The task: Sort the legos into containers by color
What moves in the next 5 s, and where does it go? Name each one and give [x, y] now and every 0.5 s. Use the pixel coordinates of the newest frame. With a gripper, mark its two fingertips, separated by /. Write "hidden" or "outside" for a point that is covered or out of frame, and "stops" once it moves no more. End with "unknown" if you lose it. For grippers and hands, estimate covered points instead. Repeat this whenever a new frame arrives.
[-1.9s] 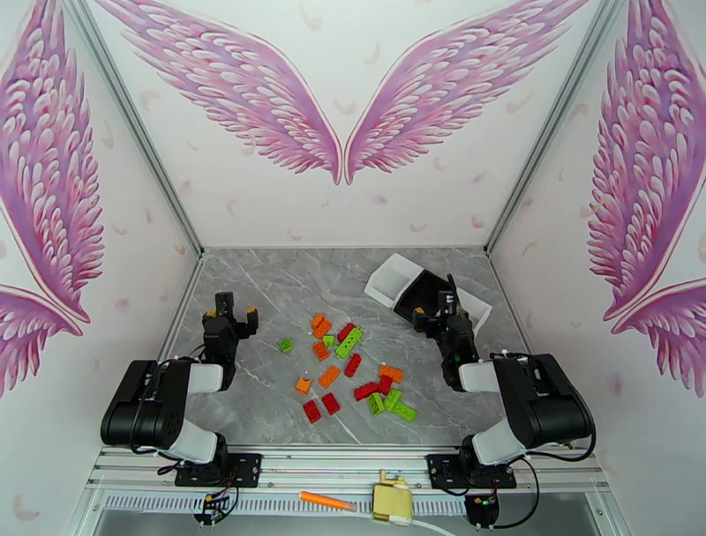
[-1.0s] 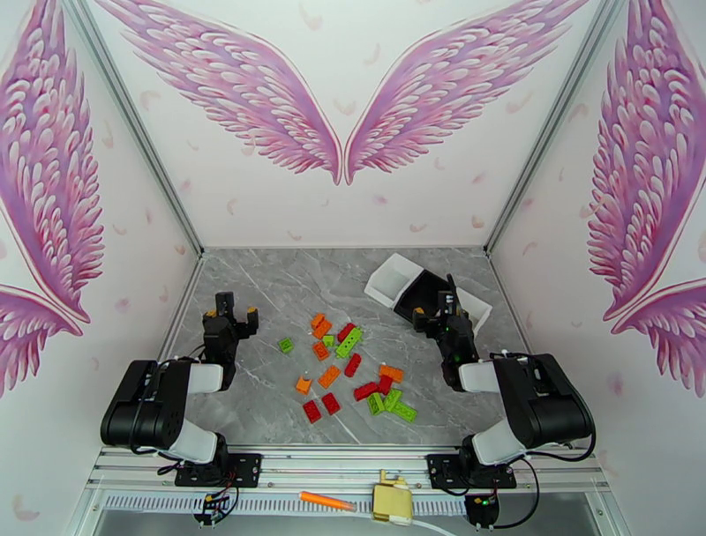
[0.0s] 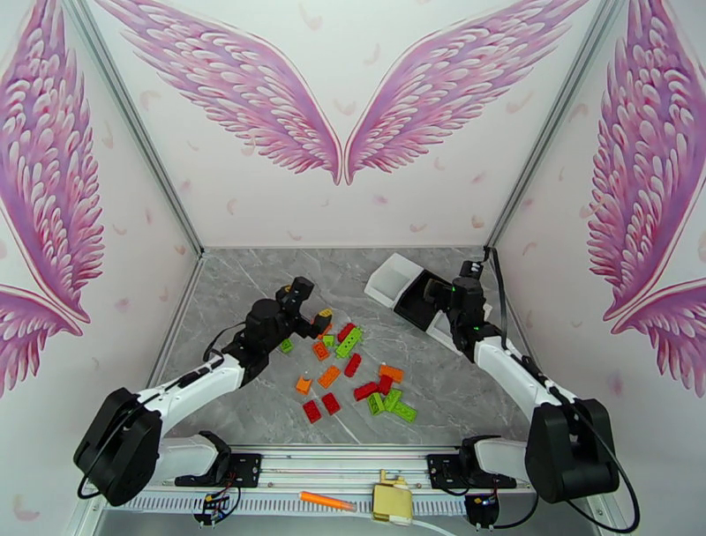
white and black three-bin container: [428, 303] [428, 303] [424, 303] [400, 297] [358, 293] [338, 290] stops
left gripper: [287, 289]/[329, 312] [328, 305]/[364, 341] [336, 308]/[371, 346] [331, 307]/[366, 345] [315, 308]/[352, 343] [296, 308]/[337, 337] [280, 315]/[317, 332] [269, 326]/[298, 332] [274, 337]/[301, 340] [281, 341]/[297, 344] [283, 331]/[297, 334]
right gripper: [430, 288]/[469, 293] [428, 304]/[455, 308] [428, 309]/[443, 312] [408, 303]/[420, 305] [367, 297]/[379, 298] [346, 292]/[367, 291] [346, 298]/[376, 291] [347, 306]/[383, 294] [344, 309]/[379, 296] stops

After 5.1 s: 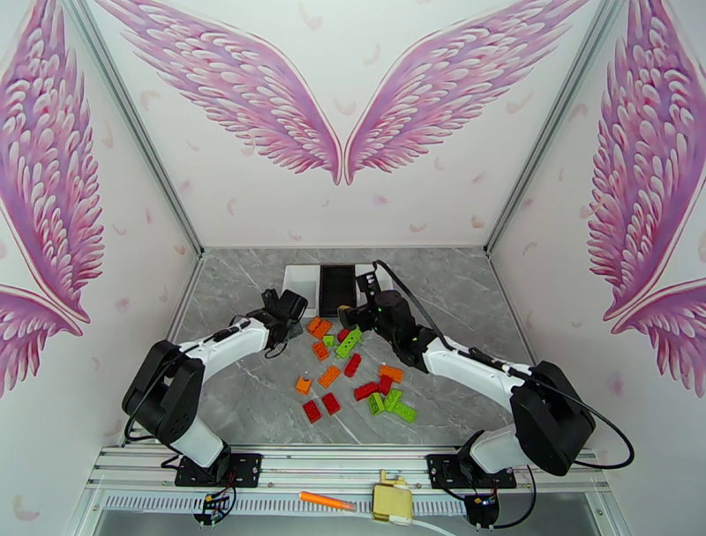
long green lego brick: [349, 342] [349, 342] [349, 342] [349, 342] [349, 342] [349, 342] [347, 342] [347, 341] [346, 330] [345, 322] [354, 337]
red lego brick: [345, 332] [345, 332] [345, 332] [345, 332] [345, 332] hidden hidden hidden [338, 322] [335, 313] [344, 329]
left gripper: [284, 329]/[297, 332] [293, 294]/[307, 297] [294, 285]/[310, 289] [275, 279]/[306, 285] [254, 285]/[296, 290] [258, 290]/[301, 312] [265, 297]/[306, 323] [265, 297]/[306, 323] [263, 299]/[304, 324] [255, 303]/[299, 326] [252, 304]/[296, 326]
right gripper: [342, 309]/[378, 297] [341, 305]/[380, 296] [343, 305]/[381, 296] [343, 312]/[379, 303] [345, 324]/[374, 322] [338, 337]/[364, 341] [337, 341]/[359, 344] [339, 339]/[358, 340] [338, 331]/[357, 330] [338, 327]/[356, 323] [346, 339]/[364, 336]

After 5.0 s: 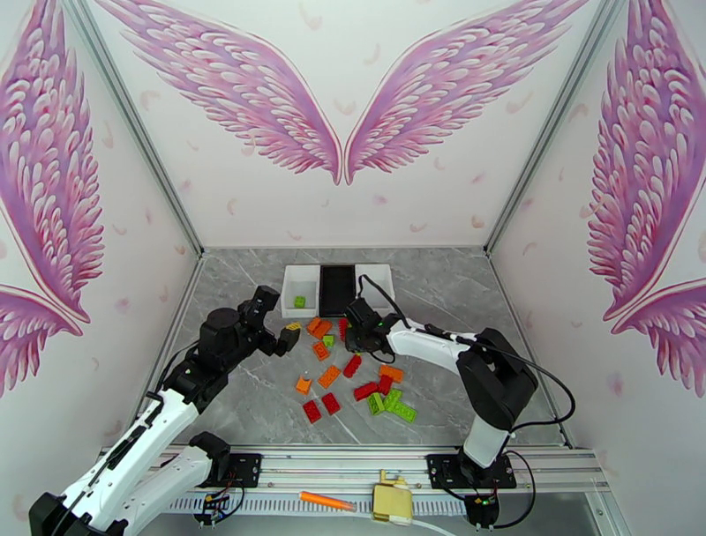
long green lego brick: [354, 337] [356, 341] [357, 341] [357, 340] [356, 339] [352, 328] [342, 303] [325, 279] [312, 273] [304, 291] [302, 296]
left gripper: [252, 304]/[296, 326] [253, 306]/[298, 328] [261, 306]/[303, 332] [264, 306]/[306, 332] [264, 306]/[306, 332] [260, 307]/[303, 333] [252, 312]/[297, 337] [245, 313]/[293, 338] [245, 312]/[292, 336] [252, 314]/[298, 341] [263, 315]/[304, 346]
right gripper: [346, 339]/[364, 336] [346, 342]/[368, 340] [346, 337]/[372, 336] [350, 339]/[368, 338] [349, 342]/[364, 340] [346, 334]/[360, 332] [337, 312]/[352, 308] [321, 291]/[335, 287] [304, 283]/[325, 278] [320, 296]/[350, 289] [328, 313]/[356, 309]

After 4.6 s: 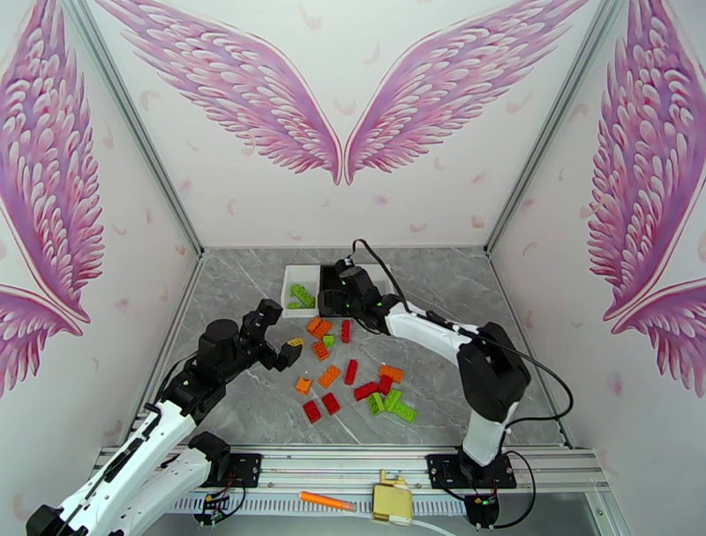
red lego brick: [346, 331] [346, 331] [346, 331] hidden hidden hidden [332, 292] stops
left gripper: [254, 314]/[299, 342] [265, 316]/[306, 347] [274, 317]/[311, 353] [273, 318]/[310, 352] [271, 317]/[312, 349] [271, 317]/[314, 346] [262, 327]/[304, 341] [279, 348]/[312, 362] [292, 372]/[315, 384] [301, 374]/[312, 382] [315, 348]/[327, 356]
right gripper: [324, 299]/[356, 292] [329, 317]/[356, 313] [334, 331]/[354, 330] [338, 326]/[353, 324] [337, 309]/[352, 307] [332, 288]/[350, 286] [343, 293]/[376, 289] [353, 306]/[391, 298] [352, 310]/[389, 301] [355, 308]/[393, 301] [365, 305]/[407, 304]

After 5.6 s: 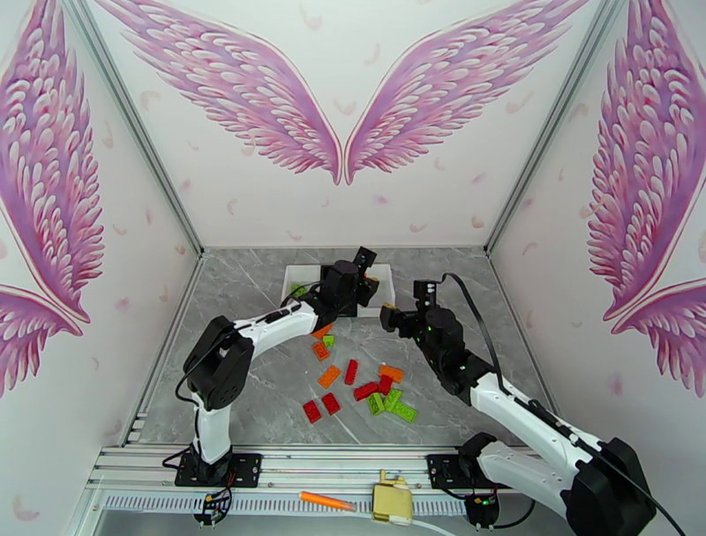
long orange lego brick: [390, 373] [390, 373] [390, 373] [390, 373] [390, 372] [389, 371] [388, 369] hidden hidden [373, 304] hidden
left gripper: [361, 277]/[374, 282] [363, 276]/[376, 280] [344, 268]/[378, 279] [323, 283]/[358, 308] [306, 296]/[342, 333] [307, 301]/[343, 340] [308, 306]/[343, 345] [302, 306]/[340, 346] [294, 309]/[333, 347] [289, 308]/[330, 340] [279, 312]/[323, 339]
right gripper: [386, 307]/[432, 308] [394, 310]/[441, 311] [389, 321]/[436, 322] [381, 342]/[420, 340] [375, 359]/[406, 356] [376, 364]/[398, 360] [376, 362]/[391, 359] [373, 315]/[389, 312] [366, 287]/[381, 284] [362, 279]/[391, 277] [350, 290]/[385, 286]

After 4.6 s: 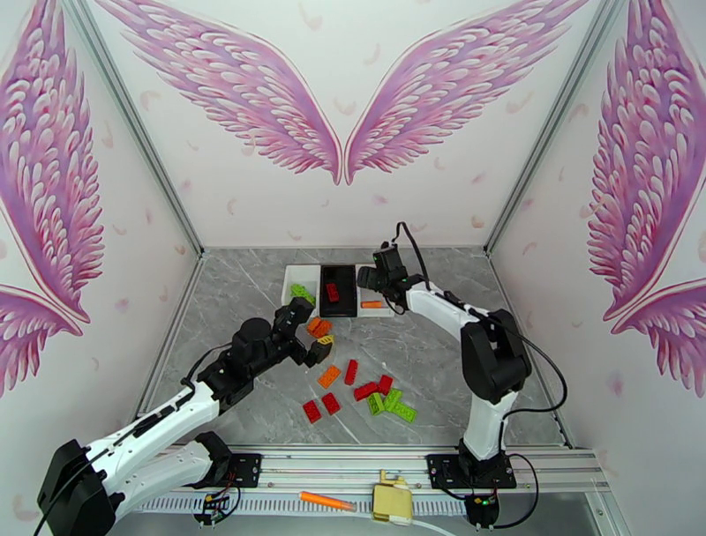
small green lego brick: [329, 341] [329, 341] [329, 341] [329, 341] hidden hidden hidden hidden hidden [308, 291] [308, 291]
left gripper: [288, 308]/[330, 339] [277, 313]/[321, 339] [264, 322]/[307, 353] [264, 323]/[306, 355] [268, 325]/[308, 358] [271, 326]/[311, 361] [271, 326]/[311, 359] [269, 326]/[312, 353] [273, 326]/[316, 343] [288, 328]/[325, 332] [299, 336]/[326, 341]
right gripper: [362, 278]/[394, 276] [347, 293]/[383, 289] [313, 333]/[342, 330] [317, 342]/[340, 340] [320, 337]/[338, 335] [323, 332]/[336, 330] [309, 299]/[324, 295] [302, 285]/[325, 280] [321, 294]/[356, 286] [358, 313]/[396, 301] [359, 315]/[398, 304]

